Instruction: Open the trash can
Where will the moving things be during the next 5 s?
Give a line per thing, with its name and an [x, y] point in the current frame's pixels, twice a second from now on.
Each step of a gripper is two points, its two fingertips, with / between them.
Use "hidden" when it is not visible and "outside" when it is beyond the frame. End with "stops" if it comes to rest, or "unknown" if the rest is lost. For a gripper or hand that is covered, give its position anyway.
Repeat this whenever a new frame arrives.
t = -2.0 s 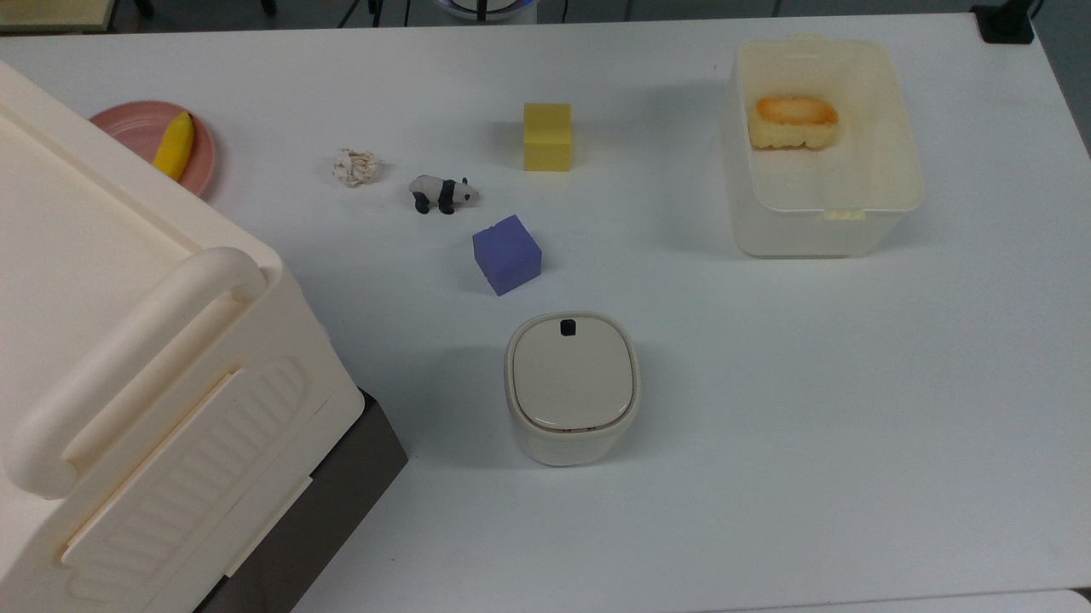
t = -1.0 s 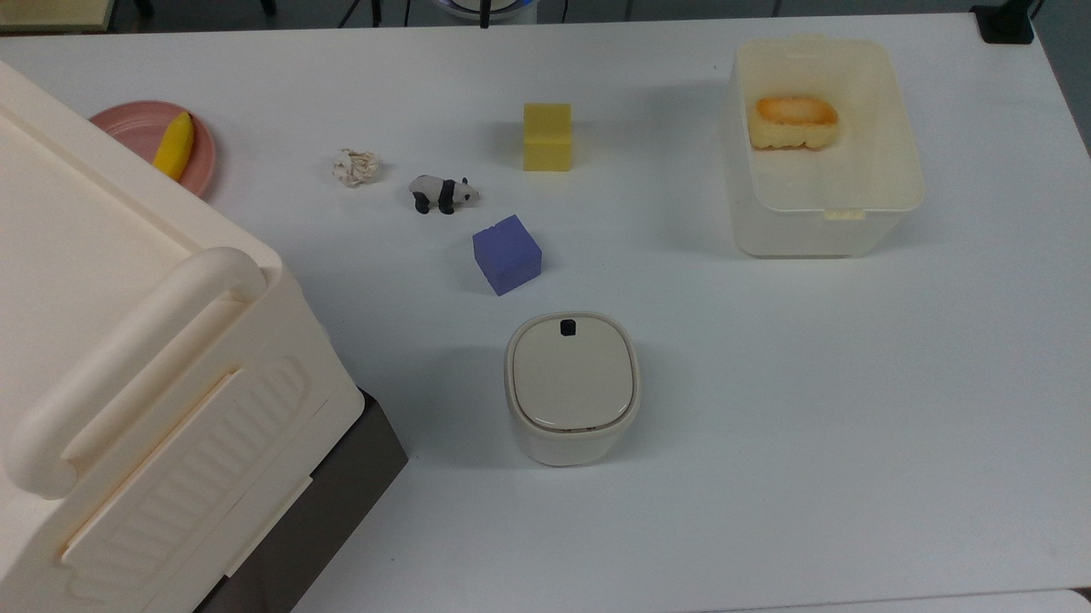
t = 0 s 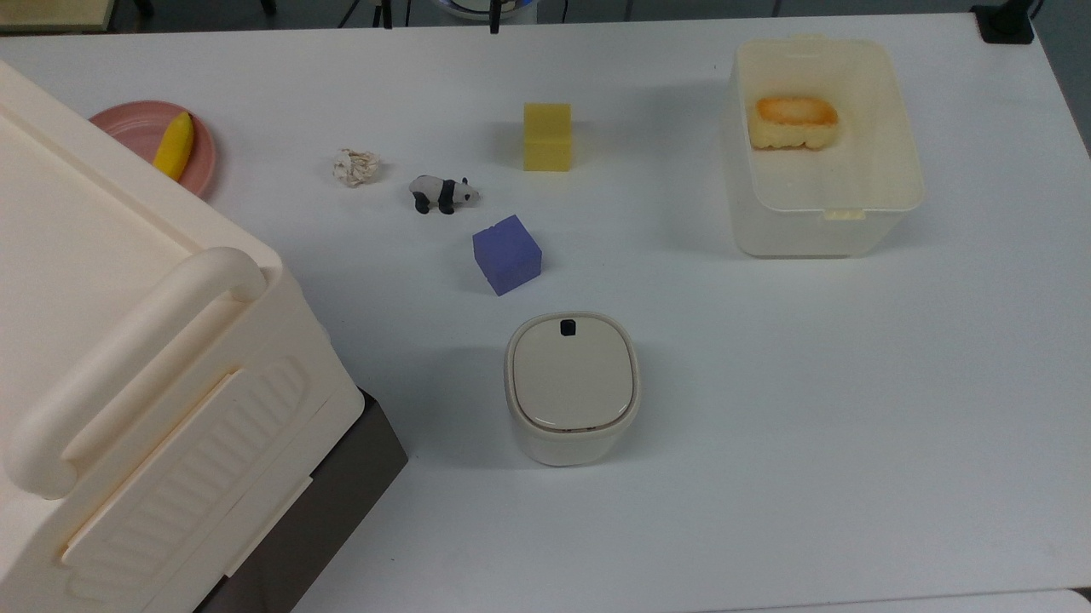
gripper: [396, 26]/[491, 31] [395, 45]/[489, 50] [395, 61]/[489, 66] [394, 69]/[490, 74] [422, 79]/[469, 81] [447, 93]/[448, 93] [449, 181]/[450, 181] [477, 267]/[478, 267] [530, 268]/[531, 268] [547, 287]/[548, 287] [551, 315]/[551, 315]

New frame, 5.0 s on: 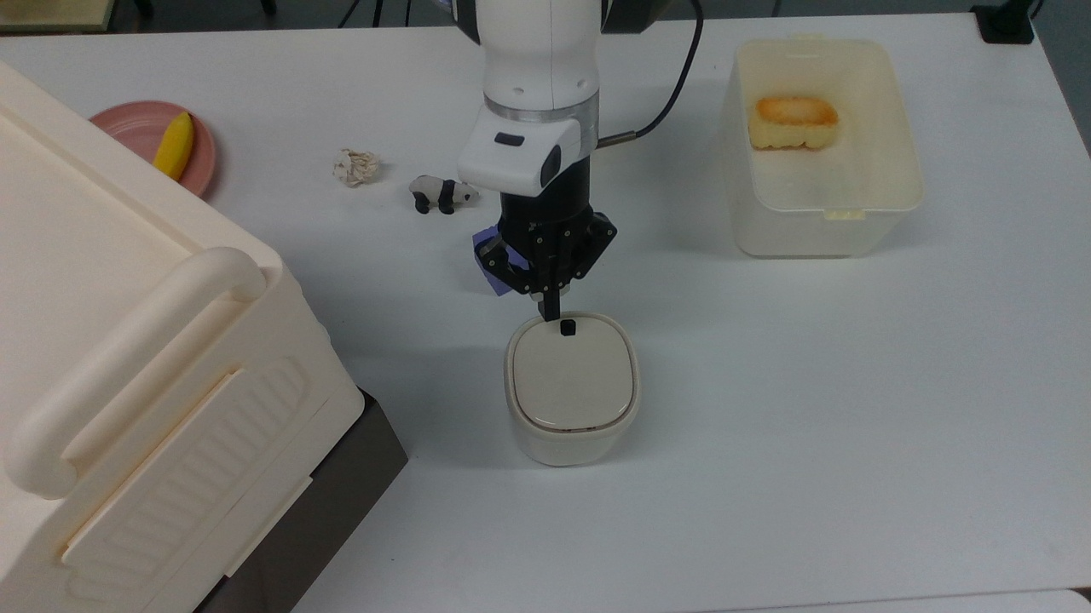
gripper: [550, 314]/[551, 314] [551, 324]/[552, 324] [562, 328]/[563, 328] [562, 332]/[563, 332] [562, 333]/[562, 333] [577, 332]/[577, 332] [583, 280]/[583, 279] [531, 96]/[532, 96] outside outside outside

